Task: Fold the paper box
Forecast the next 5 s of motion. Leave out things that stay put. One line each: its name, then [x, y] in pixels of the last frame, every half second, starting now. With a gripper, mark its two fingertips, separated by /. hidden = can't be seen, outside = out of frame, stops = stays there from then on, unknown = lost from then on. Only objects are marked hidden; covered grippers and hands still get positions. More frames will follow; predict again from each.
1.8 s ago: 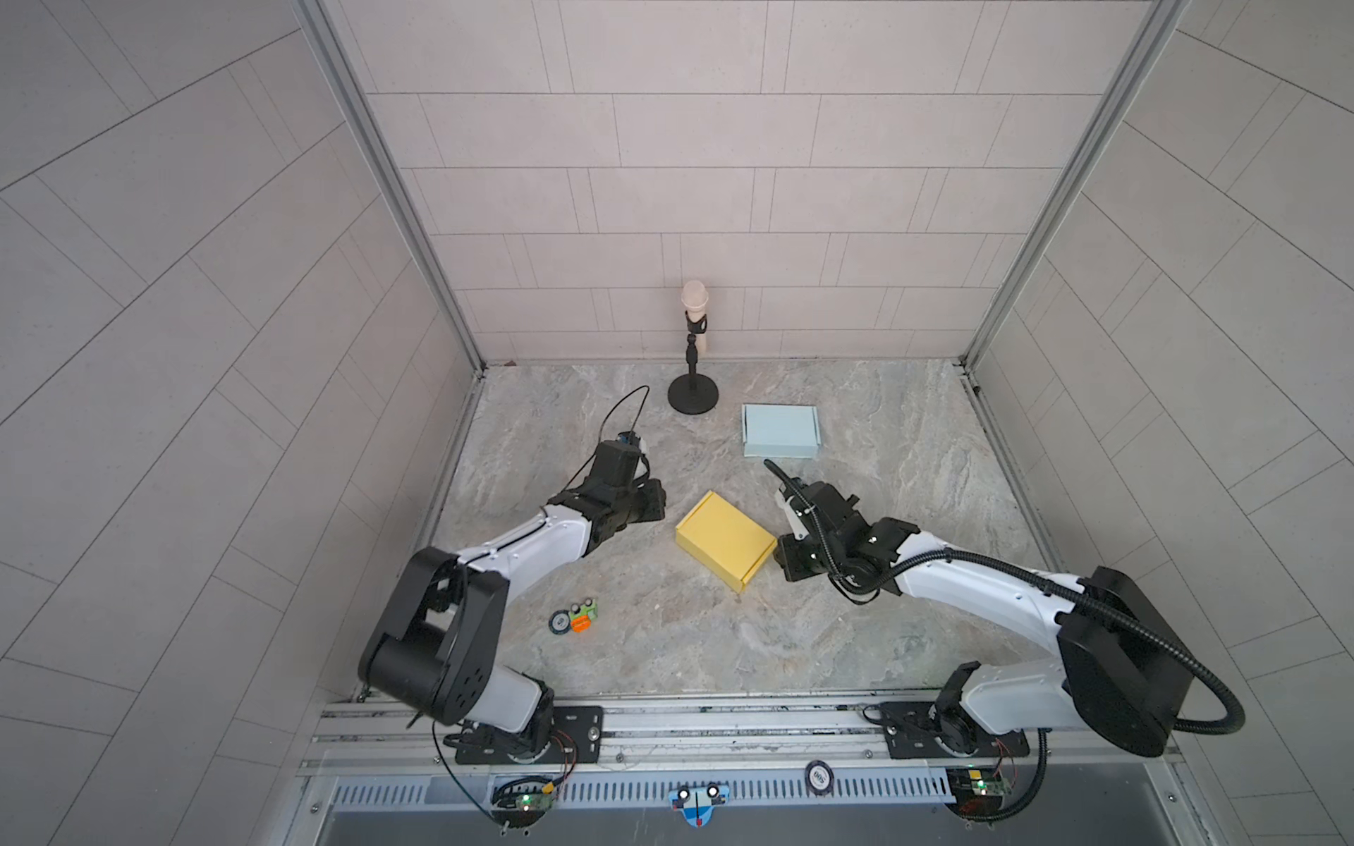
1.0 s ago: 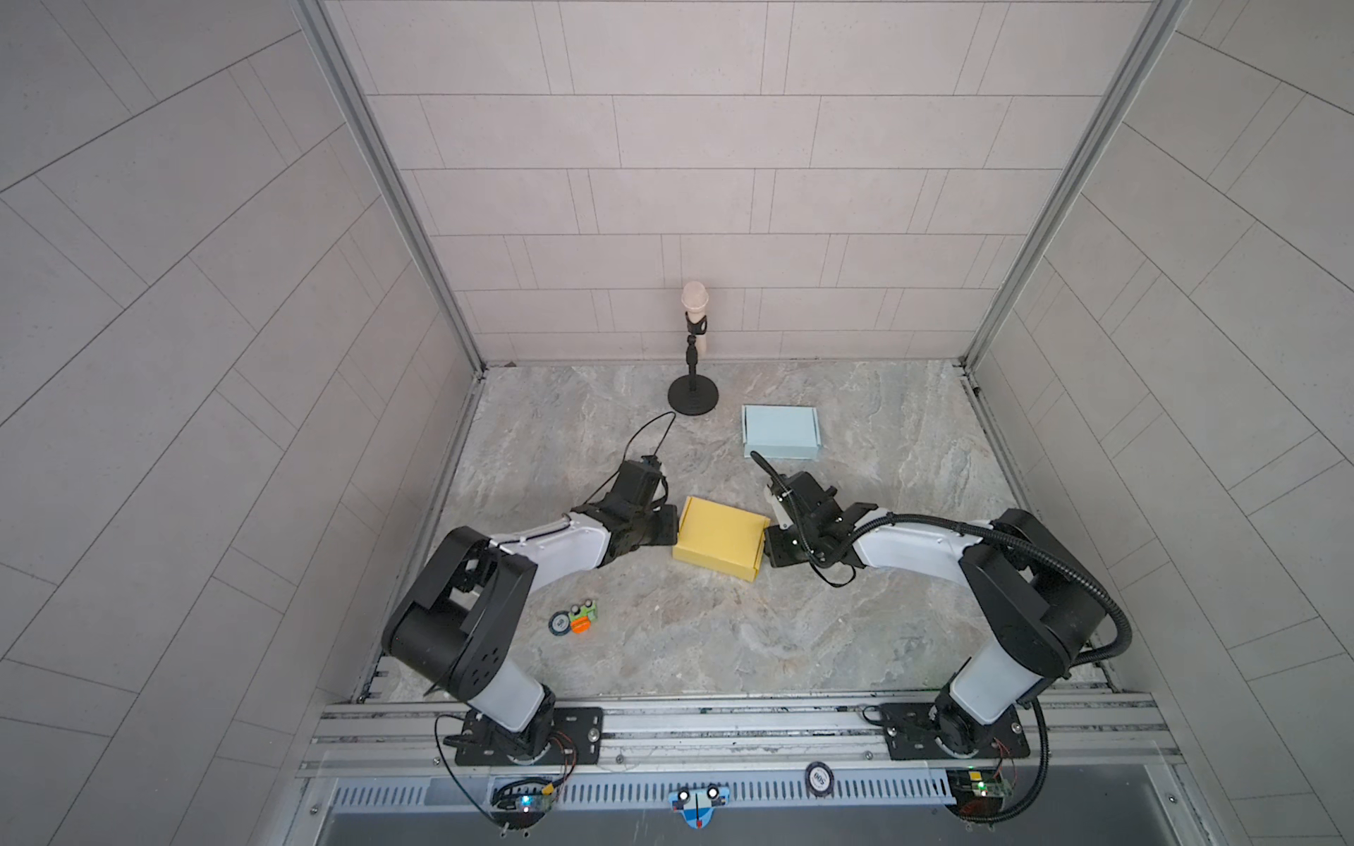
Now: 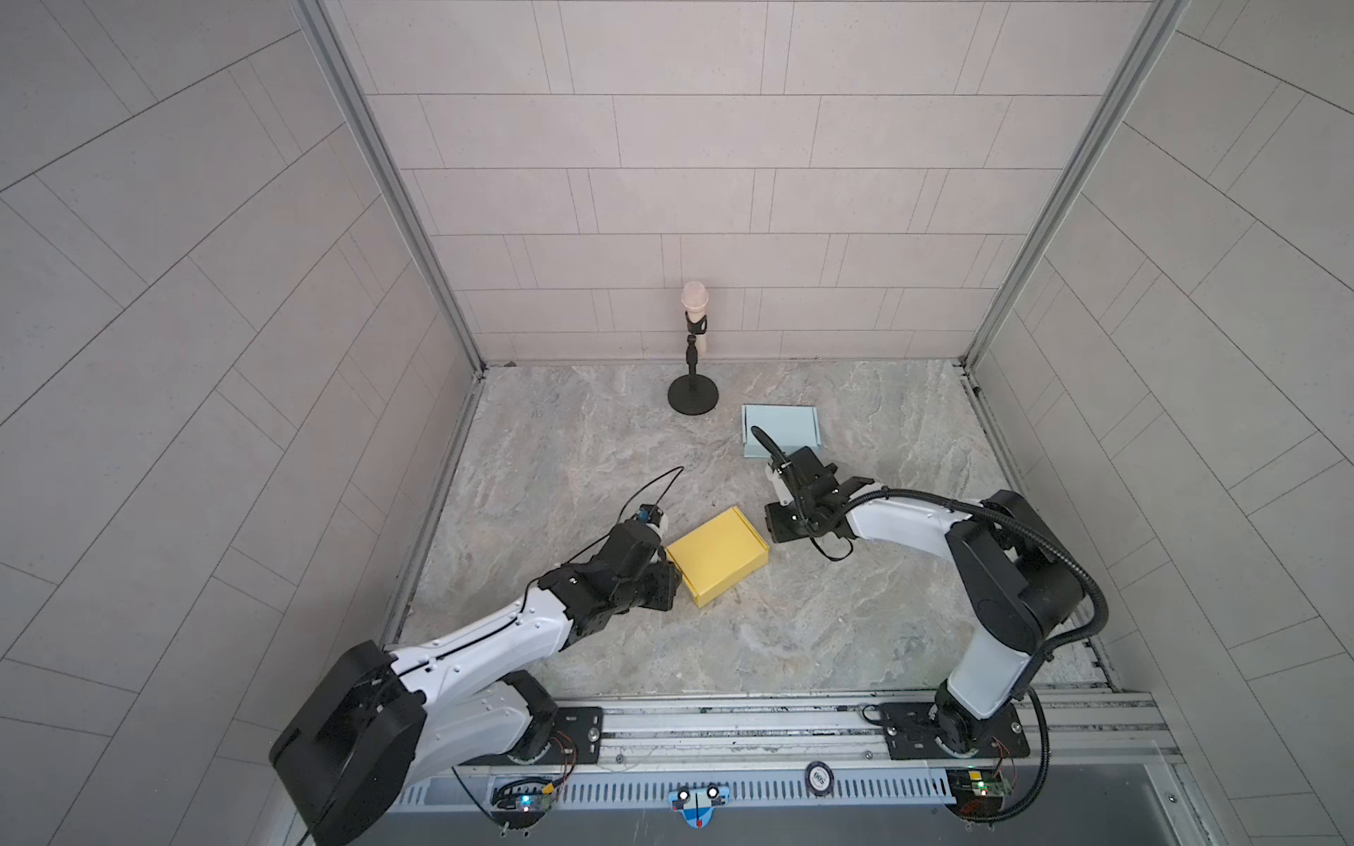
left gripper: [677, 573]/[673, 599] [675, 526]/[674, 550] [670, 517]/[672, 540] [670, 531]/[671, 554] [674, 551]/[673, 574] [678, 564]/[676, 587] [687, 575]/[683, 600] [692, 577]/[687, 603] [685, 572]/[681, 596] [673, 551]/[671, 574] [681, 534]/[679, 556]
right gripper: [770, 533]/[766, 512] [783, 565]/[779, 540] [773, 590]/[769, 566] [760, 581]/[756, 558] [759, 568]/[754, 545] [767, 572]/[765, 549] [763, 583]/[759, 560] [760, 588]/[757, 565] [759, 591]/[756, 568] [763, 569]/[760, 544] [756, 553]/[752, 530]

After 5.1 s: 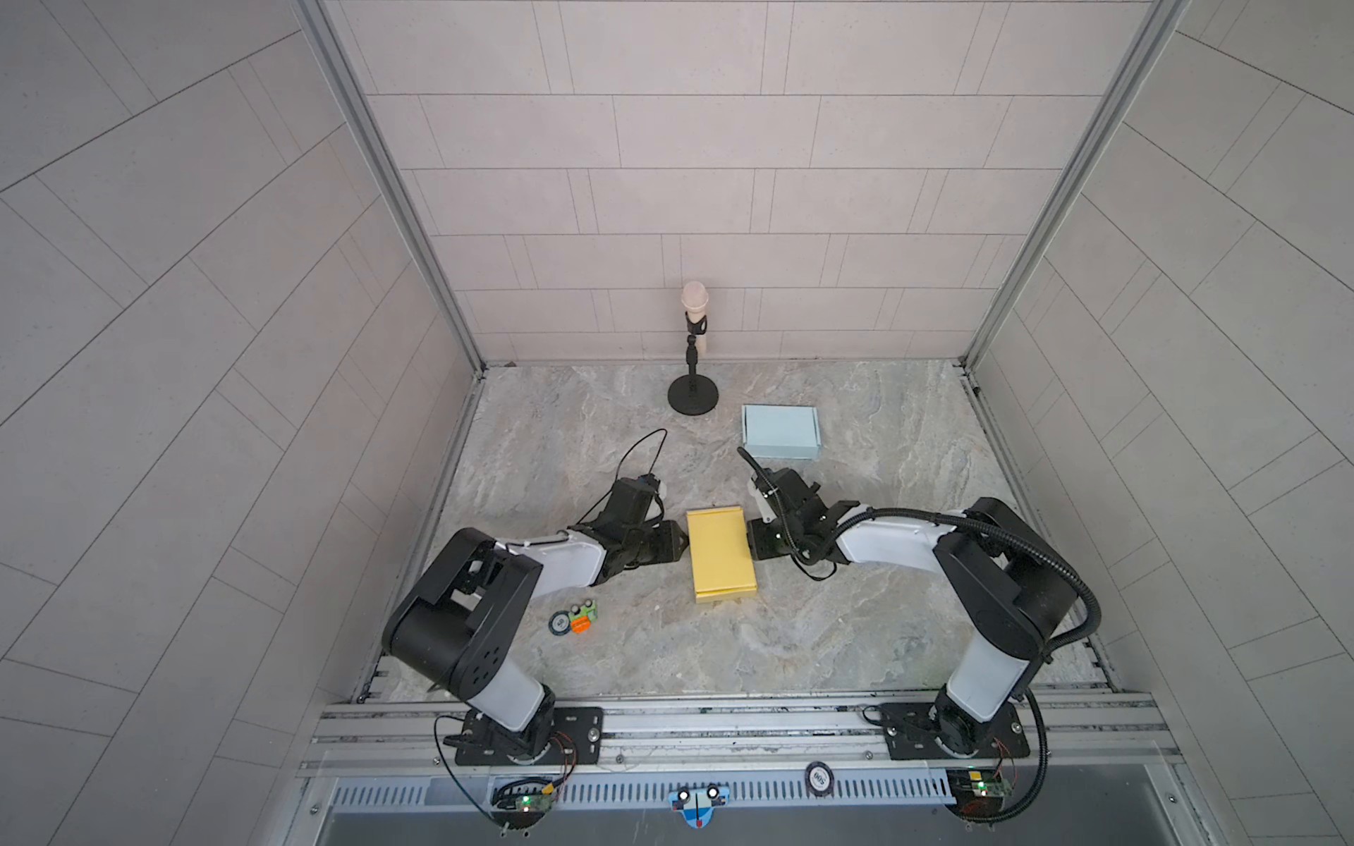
yellow paper box: [721, 552] [717, 552] [717, 552] [717, 552] [718, 552] [720, 552] [722, 552] [722, 552] [713, 538] [694, 510] [685, 480]
left gripper: [685, 531]/[683, 552] [690, 518]/[688, 541] [683, 530]/[681, 555] [697, 569]/[693, 597] [714, 589]/[709, 619] [718, 586]/[712, 615] [713, 574]/[707, 602] [704, 558]/[700, 583] [690, 530]/[689, 555] [671, 493]/[673, 516] [666, 461]/[669, 484]
right gripper: [753, 550]/[749, 529] [757, 560]/[753, 537] [759, 549]/[750, 525] [743, 524]/[731, 498] [728, 518]/[717, 493] [725, 525]/[715, 501] [734, 536]/[724, 512] [741, 545]/[731, 522] [732, 535]/[724, 512] [711, 505]/[707, 482] [704, 478]/[700, 455]

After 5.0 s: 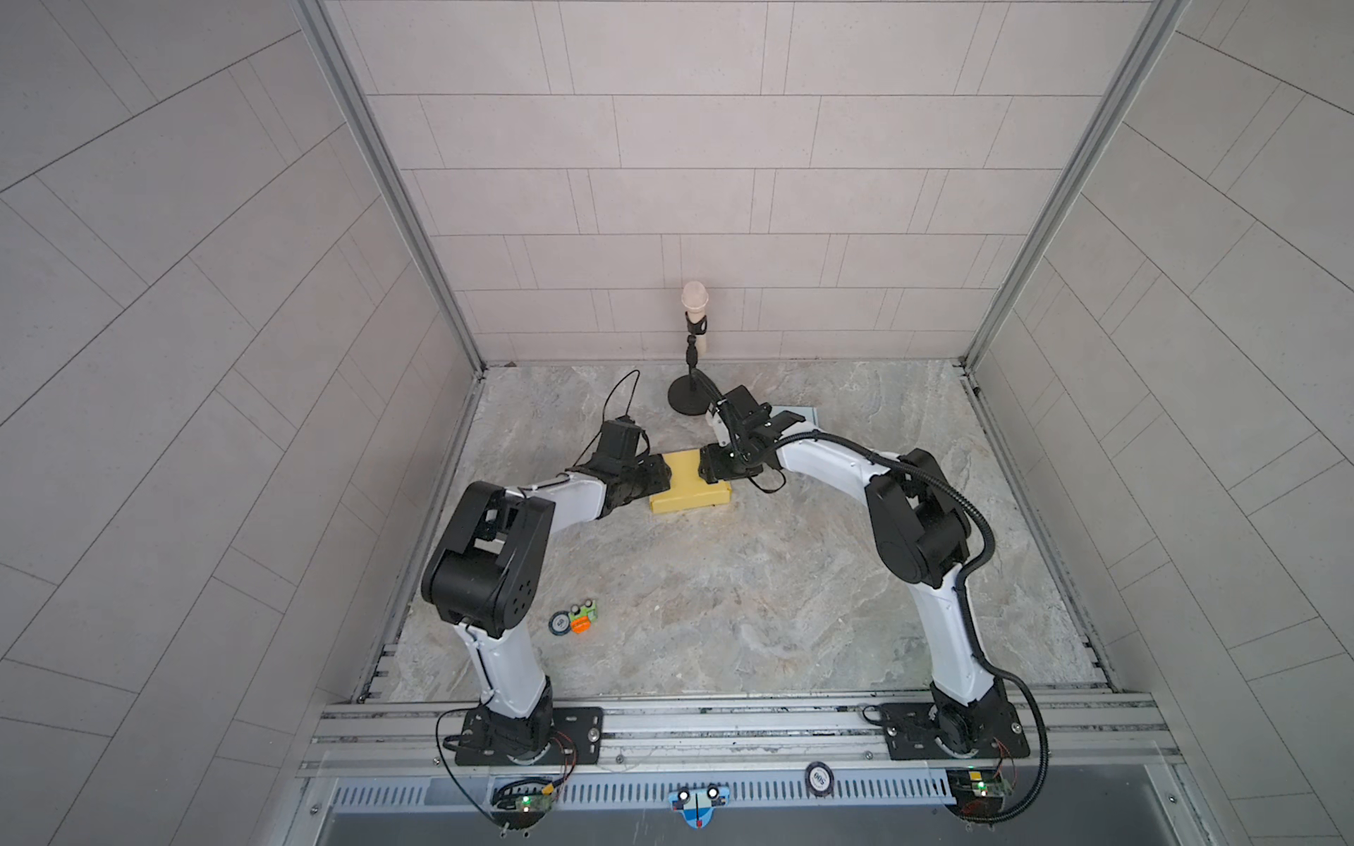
yellow paper box: [685, 480] [680, 463] [676, 449] [673, 440] stops
left gripper: [666, 461]/[669, 484] [661, 441]/[665, 463] [657, 425]/[662, 446] [654, 413]/[660, 434] [655, 409]/[662, 430] [656, 408]/[664, 429] [650, 407]/[661, 429] [631, 411]/[642, 439] [605, 445]/[617, 479] [553, 497]/[592, 514] [499, 517]/[577, 504]
right gripper: [704, 478]/[700, 455] [698, 463]/[695, 440] [693, 452]/[691, 428] [690, 444]/[690, 420] [688, 442]/[688, 419] [681, 444]/[679, 420] [678, 446]/[676, 420] [693, 451]/[690, 424] [734, 473]/[727, 444] [804, 497]/[800, 464] [857, 503]/[860, 468]

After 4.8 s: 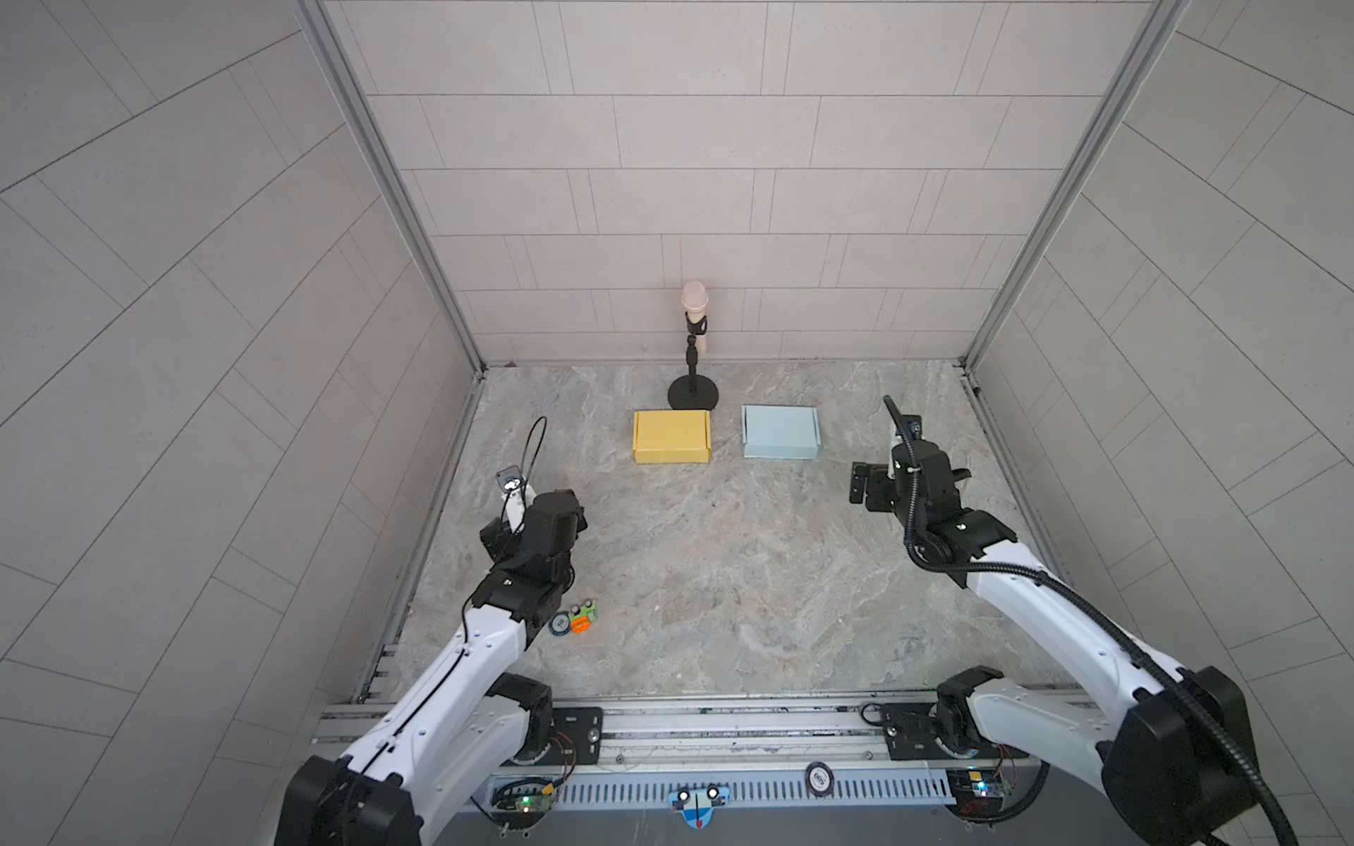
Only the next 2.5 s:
left gripper: [499, 522]/[580, 510] [499, 509]/[572, 494] [498, 496]/[565, 479] [500, 487]/[564, 470] [508, 483]/[572, 470] [515, 480]/[581, 470]
right gripper: [853, 501]/[855, 465] [864, 505]/[868, 472] [875, 509]/[882, 478] [880, 511]/[888, 482] [876, 510]/[882, 480] [871, 508]/[876, 479]

